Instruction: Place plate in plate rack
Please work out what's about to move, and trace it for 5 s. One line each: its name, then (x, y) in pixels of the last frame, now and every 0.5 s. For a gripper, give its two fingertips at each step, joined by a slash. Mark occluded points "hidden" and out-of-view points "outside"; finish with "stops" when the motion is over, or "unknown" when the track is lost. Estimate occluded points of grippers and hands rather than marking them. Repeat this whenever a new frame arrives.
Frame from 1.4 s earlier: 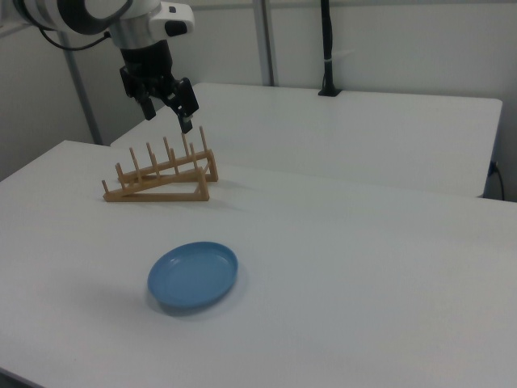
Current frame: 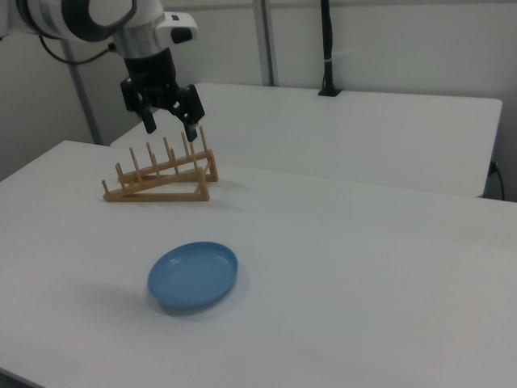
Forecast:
blue plate: (193, 275) (193, 275) (194, 275) (196, 275) (198, 275) (197, 267) (199, 250) (201, 224) (197, 168) (193, 114) (191, 110)
gripper: (192, 139)/(155, 132) (209, 176)/(167, 176) (233, 234)/(193, 232) (250, 264)/(212, 262) (251, 286)/(228, 284) (240, 276)/(235, 275) (235, 250)/(232, 250) (237, 221)/(235, 221) (230, 157)/(228, 157) (205, 100)/(203, 101) (177, 94)/(176, 94)

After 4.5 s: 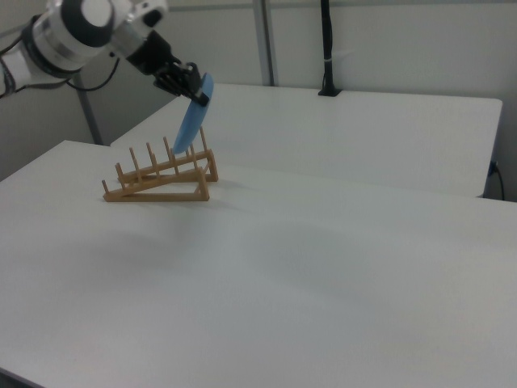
blue plate: (193, 114) (191, 110) (190, 107) (188, 105) (188, 118) (188, 130) (187, 138) stops
gripper: (205, 101)/(204, 101) (177, 94)/(177, 94) (180, 96)/(180, 96) (184, 113)/(184, 112) (182, 123)/(182, 123) (183, 129)/(182, 128) (183, 129)/(177, 122) (169, 116)/(164, 105) (150, 114)/(144, 98) (145, 128)/(136, 111) (150, 142)/(127, 129)

